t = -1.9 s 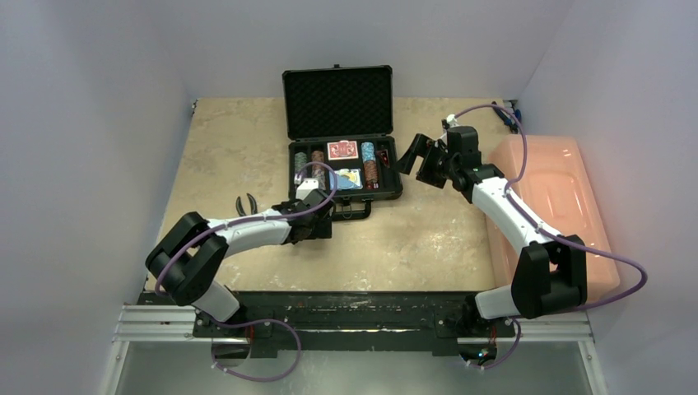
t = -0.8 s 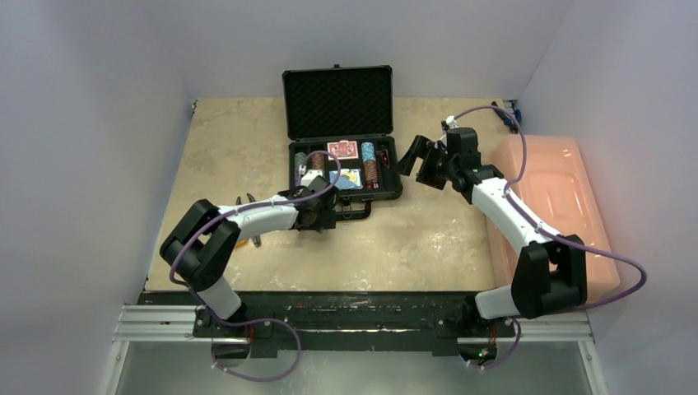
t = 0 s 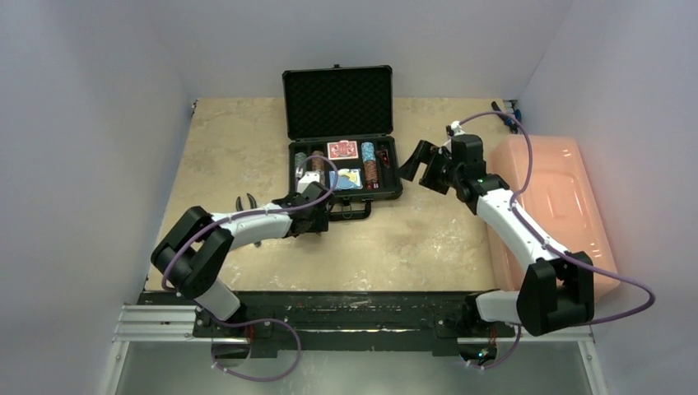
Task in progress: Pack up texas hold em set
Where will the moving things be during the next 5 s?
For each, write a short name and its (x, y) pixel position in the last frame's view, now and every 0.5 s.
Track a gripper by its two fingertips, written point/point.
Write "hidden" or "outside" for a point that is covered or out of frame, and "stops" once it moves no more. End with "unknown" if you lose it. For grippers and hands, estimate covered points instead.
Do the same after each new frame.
red and black triangular button: hidden (305, 239) (303, 230) (316, 206) (335, 187) (342, 170) (343, 165) stops
robot's left gripper: (303, 225)/(321, 225) (290, 239)/(308, 239) (285, 230)/(304, 230) (300, 200)/(319, 202) (323, 180)/(341, 183) (339, 163)/(357, 167) (339, 158)/(356, 161) (337, 159)/(354, 161) (335, 157)/(352, 160) stops

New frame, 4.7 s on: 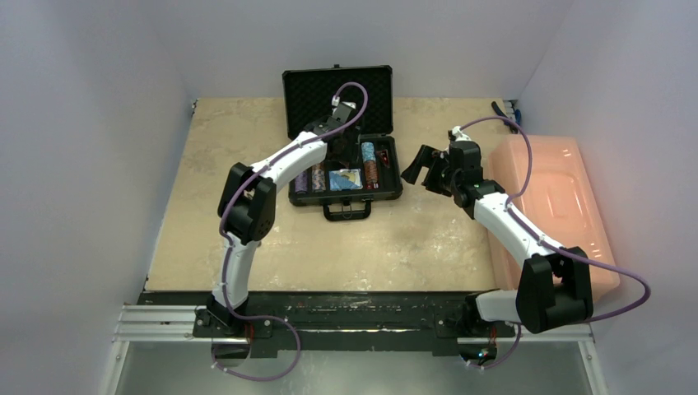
robot's left gripper: (333, 156)/(350, 158) (329, 156)/(354, 158) (319, 153)/(347, 156) (273, 166)/(307, 167) (238, 192)/(275, 194) (239, 204)/(276, 210) stops
robot's right gripper: (403, 173)/(427, 181) (403, 173)/(427, 181) (403, 172)/(427, 180) (406, 166)/(431, 173) (408, 143)/(433, 153) (404, 114)/(426, 127) (388, 80)/(407, 100) (377, 60)/(391, 80) (377, 66)/(398, 74) (381, 85)/(393, 86) (389, 88)/(389, 88)

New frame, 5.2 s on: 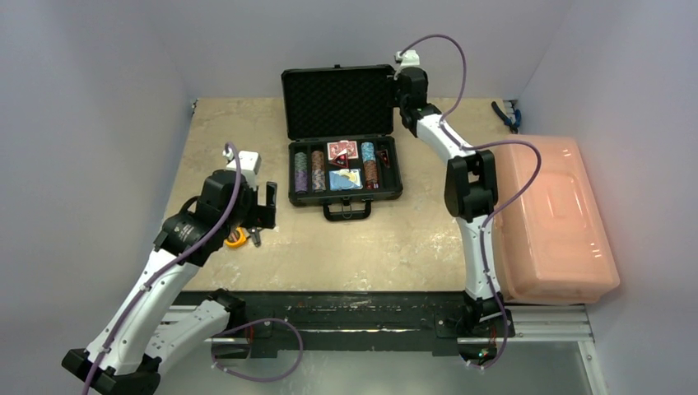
black poker case: (342, 140) (341, 142) (341, 146) (342, 151) (343, 153) (344, 158) (344, 165) (346, 169) stops
robot's left gripper: (241, 205)/(275, 210) (241, 204)/(274, 209) (246, 199)/(279, 203) (270, 181)/(293, 177) (292, 176)/(305, 174) (298, 171)/(310, 169) (300, 168)/(311, 167) (300, 169)/(310, 169) (296, 175)/(306, 173) (281, 176)/(292, 174) (278, 161)/(292, 160)
robot's right gripper: (389, 89)/(389, 89) (391, 96)/(391, 96) (393, 103)/(393, 103) (394, 111)/(394, 111) (395, 117)/(395, 117) (395, 124)/(396, 124) (391, 159)/(401, 159) (403, 165)/(418, 168) (413, 146)/(430, 149) (391, 147)/(408, 148) (388, 148)/(405, 148)

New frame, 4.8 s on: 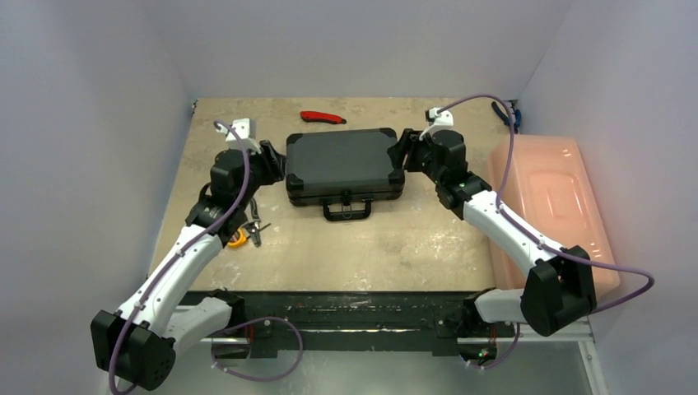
robot's left gripper: (272, 158)/(285, 157) (297, 162)/(312, 163) (318, 167)/(334, 169) (330, 177)/(340, 179) (334, 178)/(340, 179) stops
robot's right gripper: (388, 149)/(404, 149) (391, 163)/(409, 162) (376, 199)/(392, 197) (363, 216)/(373, 216) (361, 224)/(365, 224) (357, 227)/(359, 227) (352, 223)/(352, 223) (348, 217)/(348, 217) (344, 211)/(344, 211) (343, 207)/(343, 207) (344, 202)/(344, 202)

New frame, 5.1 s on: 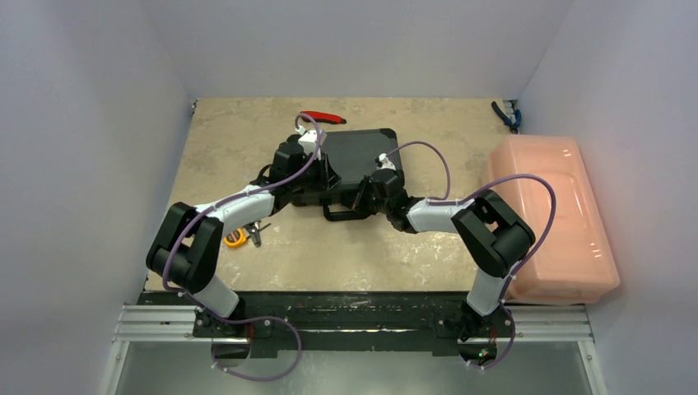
robot's left gripper: (337, 181)/(340, 181) (337, 181)/(340, 181) (337, 181)/(340, 182) (335, 182)/(338, 183) (334, 184)/(337, 184) (330, 192)/(333, 193) (325, 197)/(328, 198) (314, 185)/(320, 187) (278, 172)/(307, 179) (232, 183)/(269, 189) (211, 203)/(250, 205)
robot's right gripper: (344, 202)/(344, 202) (345, 202)/(345, 202) (346, 203)/(346, 203) (346, 204)/(346, 204) (346, 204)/(346, 204) (348, 204)/(348, 204) (347, 207)/(347, 207) (363, 203)/(363, 203) (365, 171)/(389, 171) (384, 158)/(415, 157) (397, 182)/(427, 181)

